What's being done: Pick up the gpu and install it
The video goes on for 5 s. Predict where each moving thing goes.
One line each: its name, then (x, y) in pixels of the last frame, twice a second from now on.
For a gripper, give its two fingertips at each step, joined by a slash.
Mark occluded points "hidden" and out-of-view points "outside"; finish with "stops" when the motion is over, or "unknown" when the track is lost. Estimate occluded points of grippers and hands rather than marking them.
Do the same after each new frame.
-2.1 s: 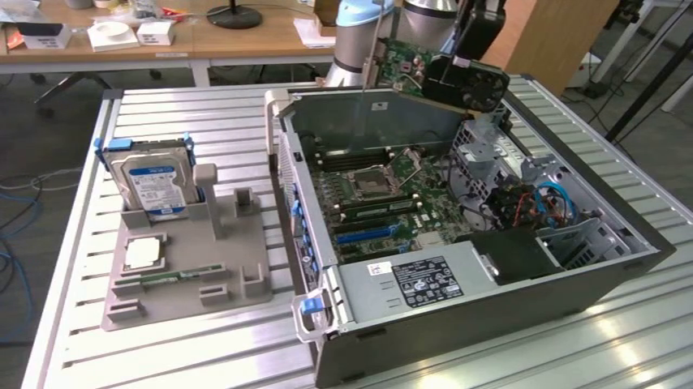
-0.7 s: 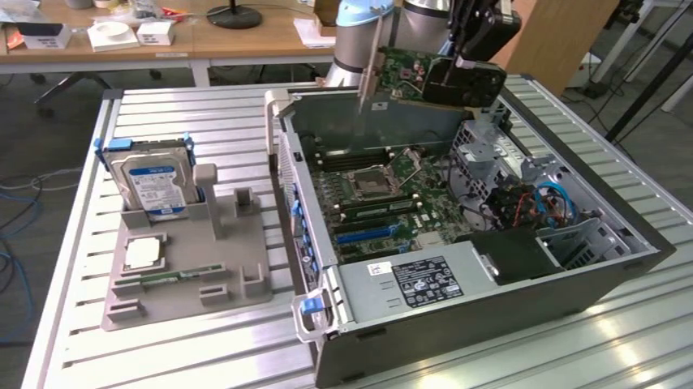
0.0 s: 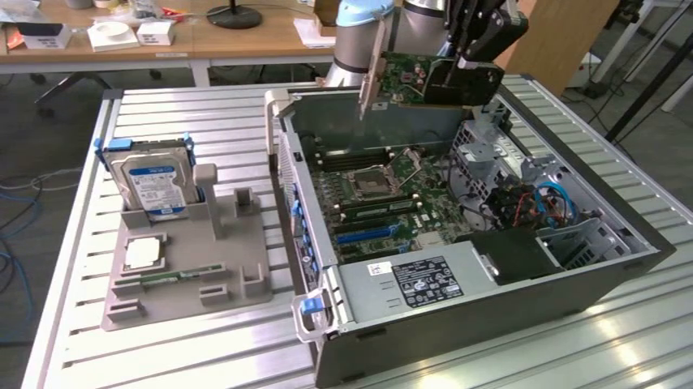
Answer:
green graphics card with black cooler: (432, 80) (430, 82) (429, 82) (429, 83) (429, 83) (428, 85) (427, 87) (426, 89) stops
gripper: (449, 76)/(454, 83) (448, 76)/(454, 84) (448, 76)/(454, 84) (448, 77)/(454, 84) (448, 77)/(455, 84) (447, 80)/(453, 88) (445, 84)/(452, 92) (445, 85)/(452, 92) stops

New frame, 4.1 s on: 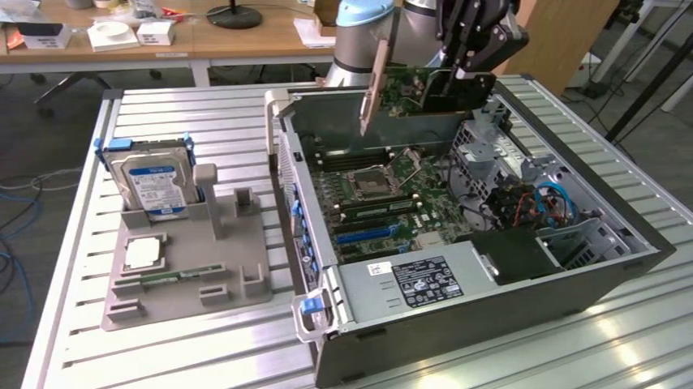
green graphics card with black cooler: (426, 91) (425, 92) (424, 94) (424, 96) (423, 97) (422, 99) (421, 101) (421, 103) (420, 104) (419, 108) (418, 110)
gripper: (444, 85)/(451, 93) (443, 88)/(449, 96) (442, 89)/(449, 97) (442, 91)/(448, 98) (442, 91)/(448, 99) (441, 94)/(447, 102) (440, 95)/(447, 103) (440, 96)/(446, 103) (439, 99)/(445, 106) (438, 102)/(444, 110) (437, 105)/(443, 113)

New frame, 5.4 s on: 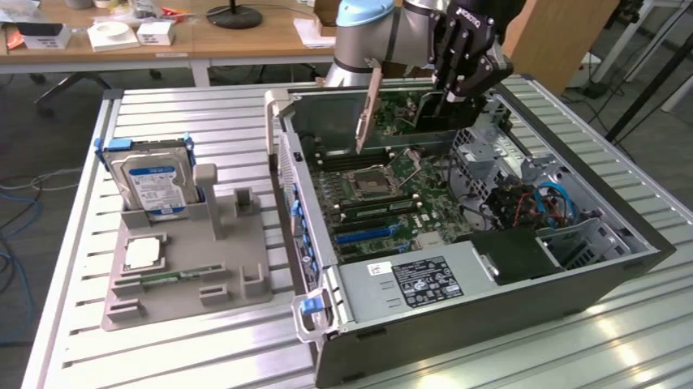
green graphics card with black cooler: (417, 111) (417, 112) (417, 113) (416, 114) (415, 117) (414, 121) (412, 125) (410, 130) (409, 134) stops
gripper: (437, 106)/(443, 114) (437, 106)/(443, 114) (436, 107)/(443, 115) (436, 108)/(442, 116) (435, 112)/(441, 120) (434, 116)/(440, 124) (432, 120)/(438, 128) (431, 125)/(437, 133) (430, 129)/(435, 137) stops

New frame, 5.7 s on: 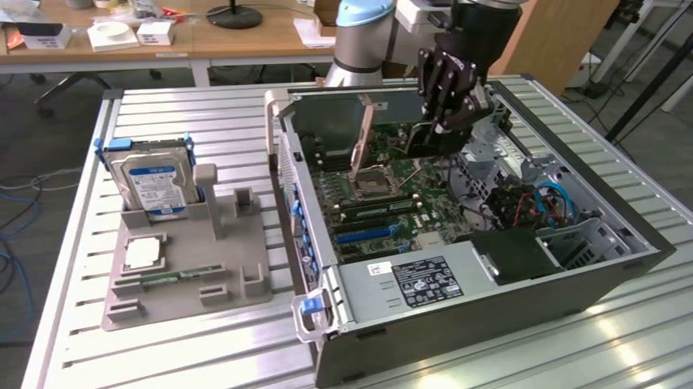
green graphics card with black cooler: (407, 140) (406, 145) (404, 149) (403, 153) (402, 157) (400, 159) (400, 161) (398, 163) (397, 165) stops
gripper: (428, 135)/(433, 143) (426, 139)/(432, 147) (425, 144)/(430, 152) (423, 147)/(429, 155) (422, 151)/(428, 159) (421, 154)/(426, 162) (420, 156)/(425, 164) (419, 158)/(424, 166) (418, 159)/(423, 167) stops

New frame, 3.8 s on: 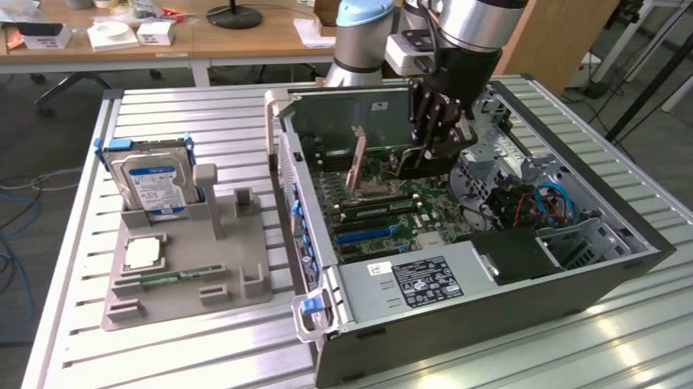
green graphics card with black cooler: (397, 164) (397, 166) (396, 168) (395, 170) (394, 172) (392, 175) stops
gripper: (418, 159)/(424, 167) (418, 160)/(423, 168) (417, 162)/(422, 170) (416, 164)/(421, 172) (415, 167)/(420, 175) (413, 170)/(419, 178) stops

